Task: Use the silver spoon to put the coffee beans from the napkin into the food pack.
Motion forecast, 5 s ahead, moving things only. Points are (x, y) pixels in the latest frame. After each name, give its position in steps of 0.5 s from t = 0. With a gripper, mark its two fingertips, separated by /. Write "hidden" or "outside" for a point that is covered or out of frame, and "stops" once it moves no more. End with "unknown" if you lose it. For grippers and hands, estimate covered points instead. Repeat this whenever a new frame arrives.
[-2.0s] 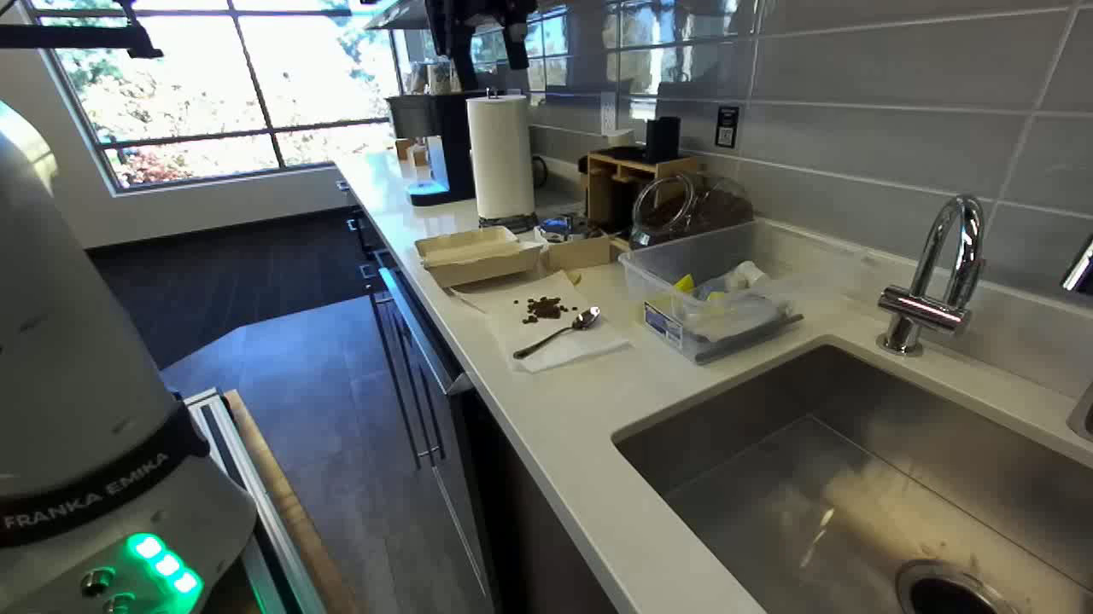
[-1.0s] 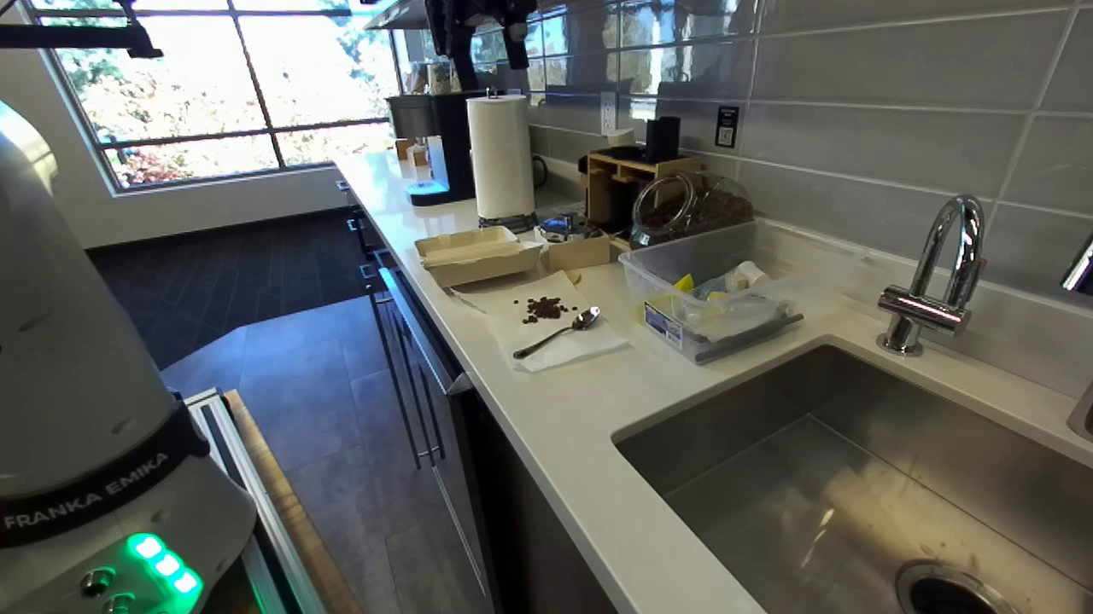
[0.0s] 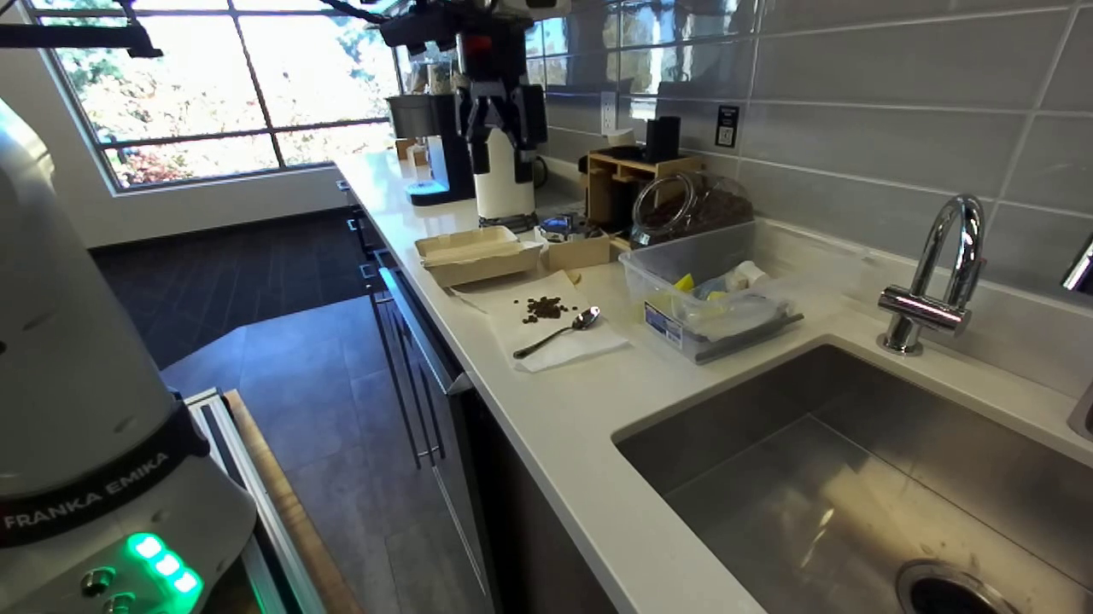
gripper: (525, 183)/(485, 175) (545, 239)/(508, 223) (548, 283)/(515, 263) (551, 301)/(519, 279) (551, 305)/(521, 284) (567, 326)/(539, 302) (570, 335)/(550, 316) (566, 334)/(548, 319) (559, 333)/(550, 326) (570, 338)/(557, 330) (563, 334)/(560, 332)

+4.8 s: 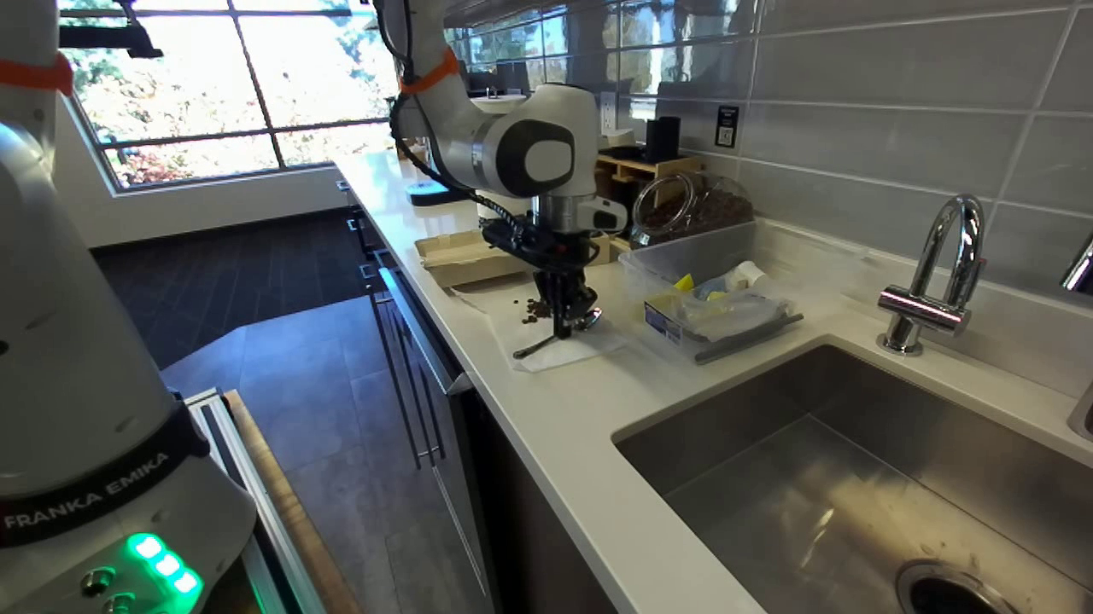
silver spoon: (562, 333) (552, 326) (541, 319) (533, 314) (534, 315) (536, 315) (538, 317) (543, 319) (539, 318) (533, 316) (529, 315)
gripper: (564, 335)/(561, 334) (561, 325)/(558, 323) (546, 322)/(543, 321) (538, 313)/(535, 313) (539, 312)/(536, 312) (542, 311)/(539, 311) (544, 321)/(540, 321) (550, 322)/(546, 322) (547, 323)/(544, 323) (539, 320)/(535, 320) (534, 319)/(531, 319)

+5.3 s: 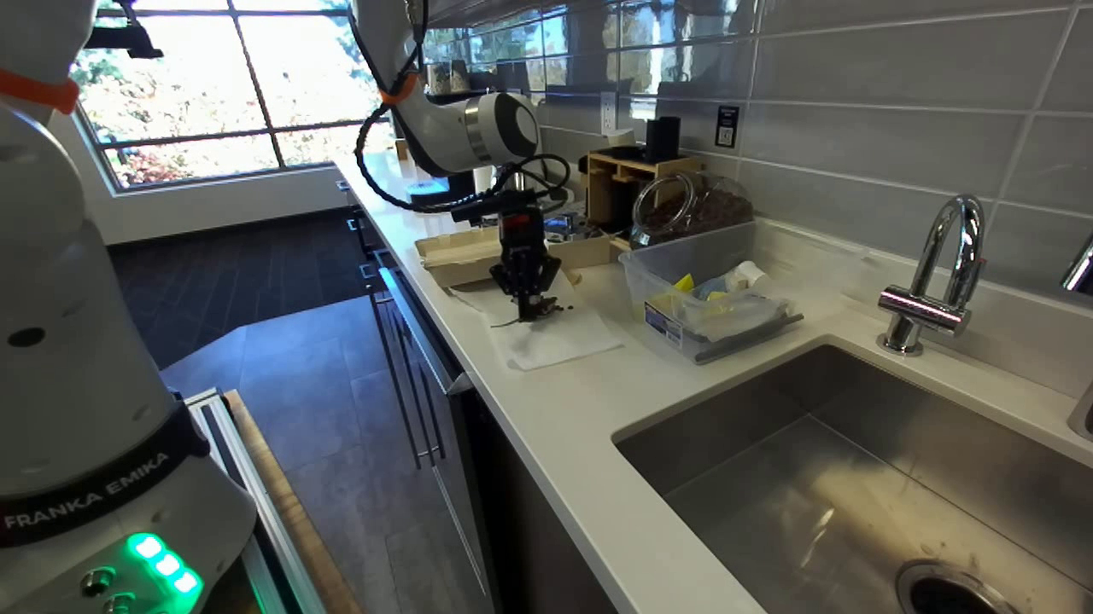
silver spoon: (526, 314) (526, 312) (528, 312) (529, 309) (523, 291) (516, 273) (508, 256) (486, 246) (464, 236) (466, 238) (477, 243)
gripper: (532, 318)/(529, 318) (531, 316)/(527, 316) (531, 315)/(527, 315) (533, 313)/(529, 312) (528, 308)/(524, 307) (527, 291)/(523, 290) (507, 258)/(502, 257) (478, 230)/(474, 230) (462, 231)/(457, 231) (470, 244)/(466, 244) (486, 249)/(482, 250)

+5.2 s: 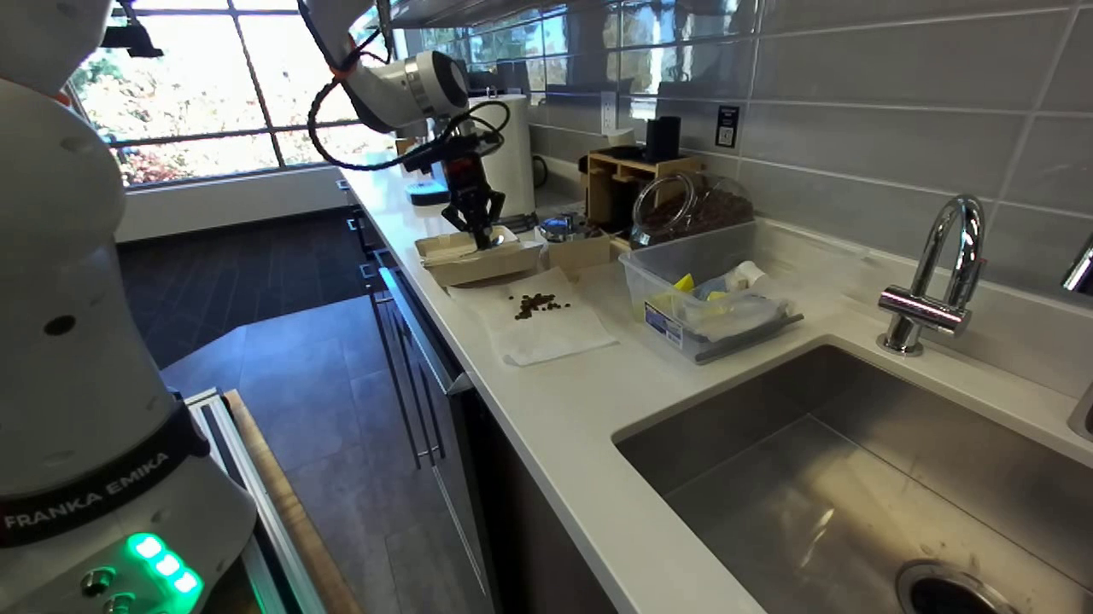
silver spoon: (482, 246) (493, 240) (505, 237) (508, 234) (505, 230) (503, 224) (500, 214) (497, 205) (527, 210) (526, 241) (520, 251)
gripper: (489, 247)/(486, 248) (501, 237)/(499, 239) (513, 233)/(511, 236) (515, 233)/(512, 236) (512, 232)/(510, 235) (507, 215)/(506, 218) (501, 200)/(500, 204) (500, 199)/(499, 203) (532, 203)/(530, 207) (537, 240)/(535, 242) (510, 254)/(508, 255)

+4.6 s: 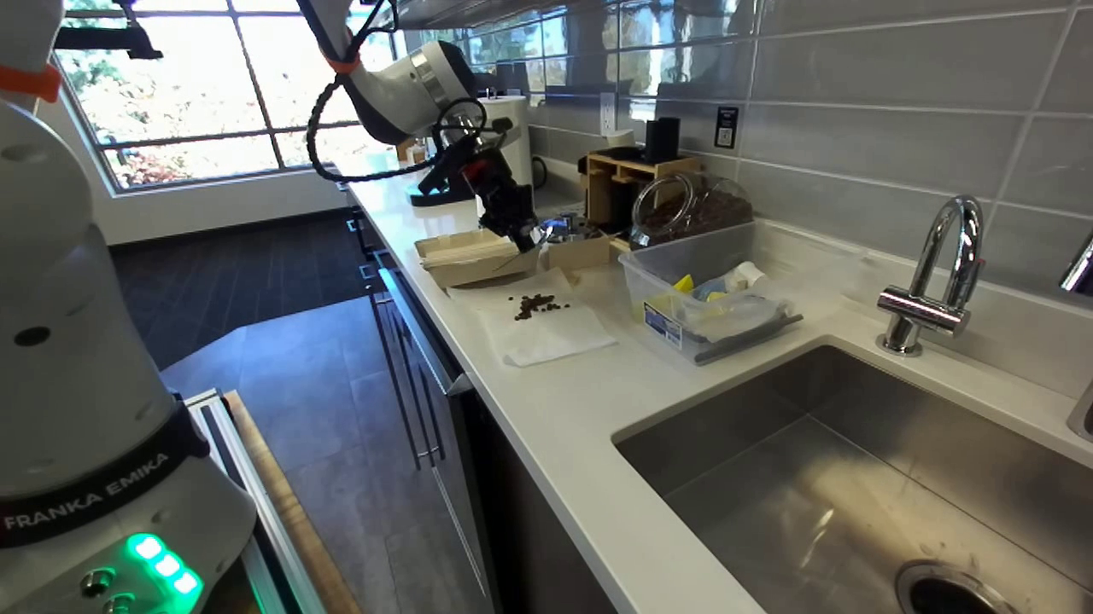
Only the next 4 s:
silver spoon: (524, 247) (519, 252) (513, 257) (512, 264) (526, 282) (540, 299) (550, 314) (552, 323) (552, 324)
gripper: (532, 246)/(530, 248) (511, 253)/(508, 254) (509, 253)/(507, 254) (518, 264)/(515, 264) (538, 280)/(534, 279) (544, 300)/(541, 300) (555, 315)/(552, 314) (557, 325)/(550, 322) (568, 309)/(540, 300)

